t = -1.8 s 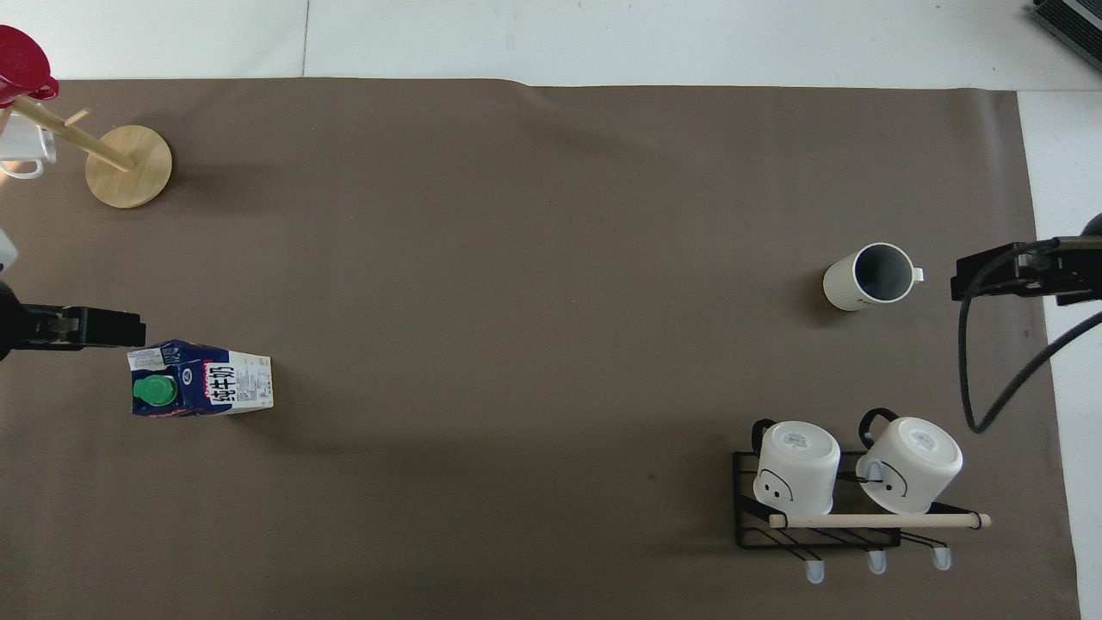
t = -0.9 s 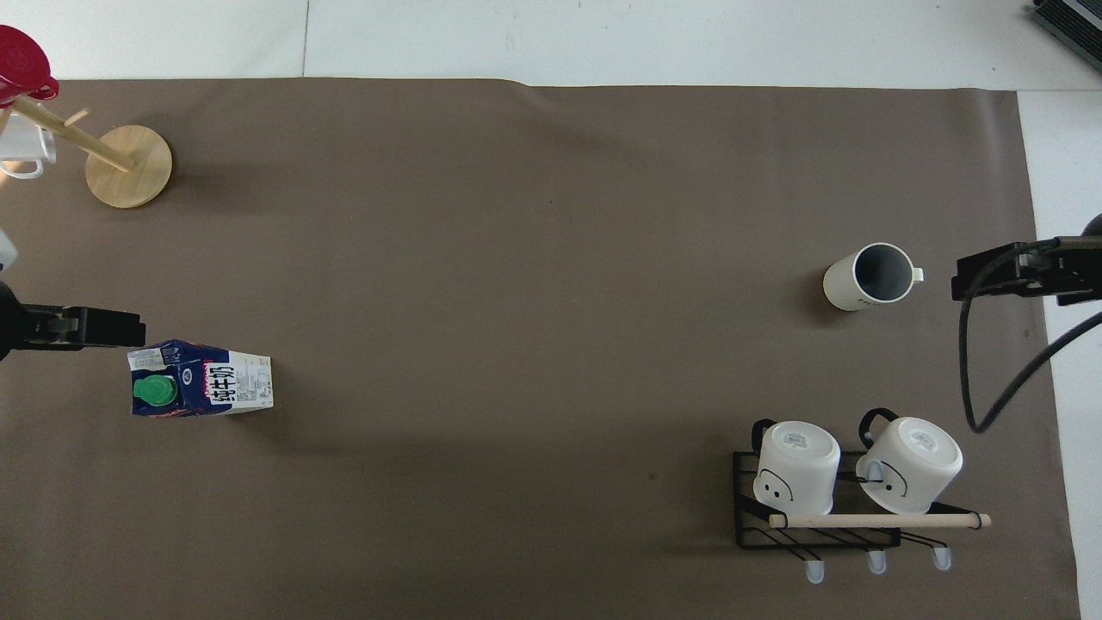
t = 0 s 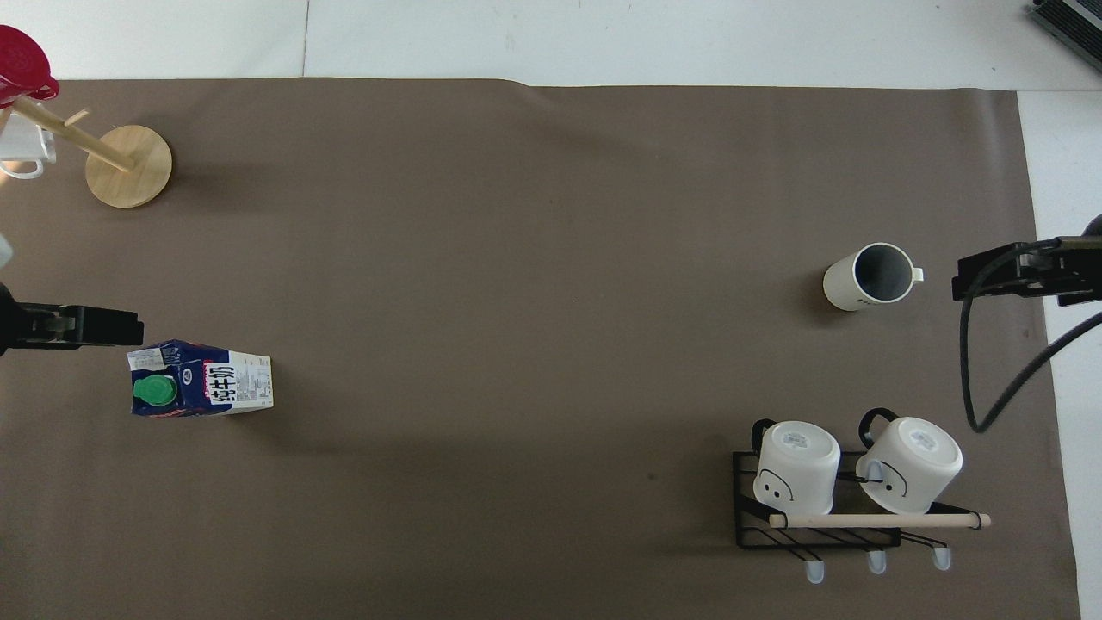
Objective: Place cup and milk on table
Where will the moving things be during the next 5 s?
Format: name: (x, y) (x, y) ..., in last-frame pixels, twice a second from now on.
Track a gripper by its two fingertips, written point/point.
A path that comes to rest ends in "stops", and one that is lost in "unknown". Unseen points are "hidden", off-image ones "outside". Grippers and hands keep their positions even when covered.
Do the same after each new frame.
robot's left gripper: (126, 334)/(26, 337) (126, 335)/(26, 337) (126, 335)/(26, 338) (124, 335)/(24, 338) (118, 339)/(18, 343) (139, 363)/(46, 368) (154, 368)/(64, 373) (156, 370)/(66, 374) (164, 369)/(76, 374) (176, 370)/(92, 375) (192, 372)/(112, 377)
robot's right gripper: (1057, 293)/(959, 288) (1058, 292)/(959, 288) (1056, 287)/(958, 283) (1056, 287)/(958, 283) (1055, 280)/(958, 275) (1048, 275)/(952, 271) (1027, 264)/(936, 260) (981, 263)/(900, 260) (927, 265)/(856, 262) (895, 273)/(830, 271) (884, 280)/(822, 279)

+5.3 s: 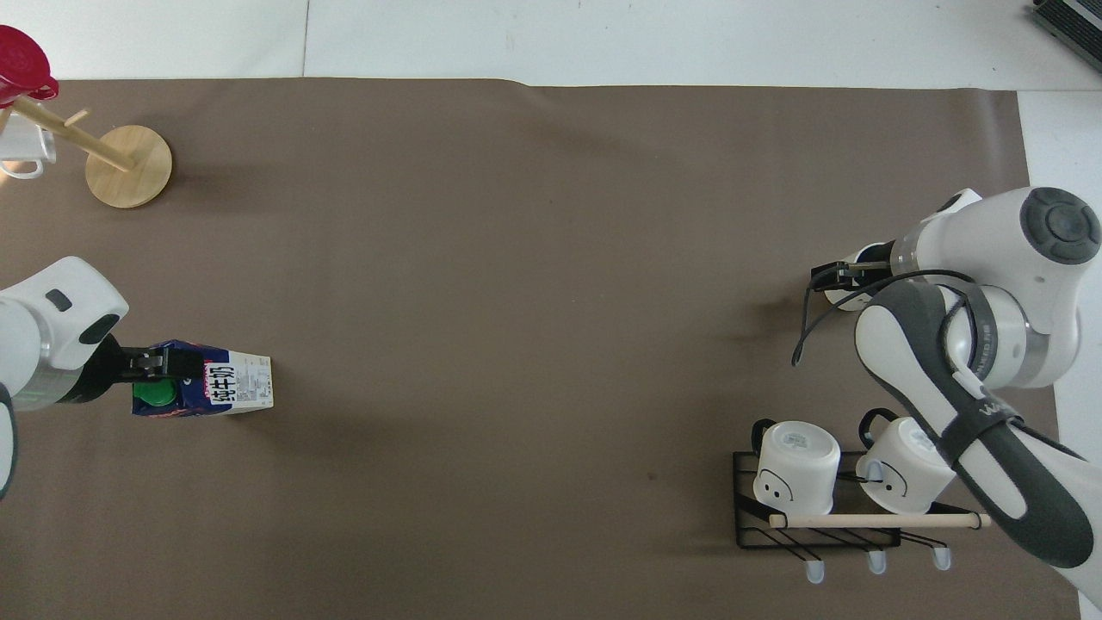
white cup with dark interior: (870, 277) (870, 277) (873, 277) (868, 277) (771, 263) hidden hidden hidden hidden hidden hidden
blue and white milk carton: (201, 379) (201, 379) (201, 379) (201, 379) (201, 379) (201, 379) (201, 379) (197, 379) (190, 379) (191, 377) (218, 363)
robot's left gripper: (188, 370)/(108, 376) (193, 369)/(115, 374) (197, 366)/(119, 371) (202, 365)/(125, 370) (201, 366)/(124, 368) (195, 367)/(122, 366) (189, 367)/(135, 366) (184, 368)/(139, 368) (172, 367)/(126, 367) (164, 362)/(118, 362) (203, 349)/(156, 351)
robot's right gripper: (873, 288)/(813, 287) (866, 285)/(824, 285) (847, 283)/(843, 283) (828, 268)/(824, 268) (737, 265)/(734, 266) (635, 297)/(632, 298) (564, 333)/(561, 333) (518, 353)/(515, 354) (499, 361)/(496, 361) (507, 365)/(483, 367) (520, 349)/(476, 351)

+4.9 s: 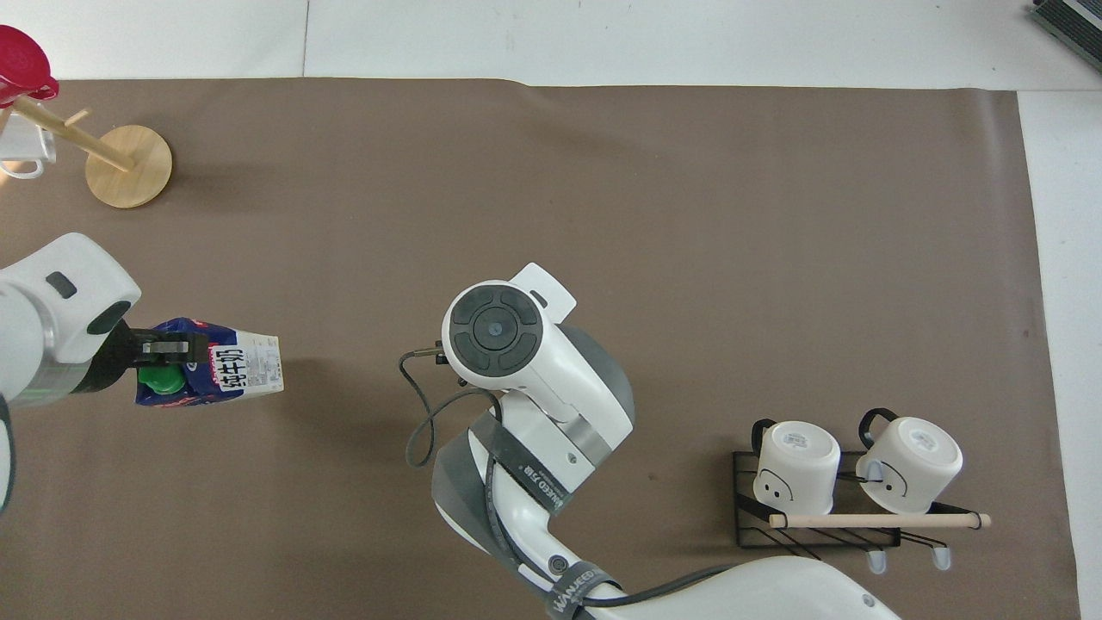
blue and white milk carton: (208, 363) (268, 360) (334, 360) (391, 353) (403, 354) (405, 365) (406, 367) (403, 366) (405, 361) stops
robot's left gripper: (192, 350)/(144, 352) (260, 346)/(212, 350) (327, 343)/(282, 348) (390, 335)/(348, 340) (400, 337)/(361, 342) (404, 350)/(365, 355) (404, 352)/(366, 356) (403, 351)/(365, 355) (408, 351)/(358, 356) (417, 349)/(344, 356) (391, 338)/(311, 347)
robot's right gripper: (518, 355)/(475, 357) (621, 292)/(553, 282) (779, 267)/(702, 242) (902, 280)/(814, 262) (960, 303)/(863, 289) (982, 315)/(883, 306) (996, 308)/(898, 307) (1010, 308)/(912, 304) stops

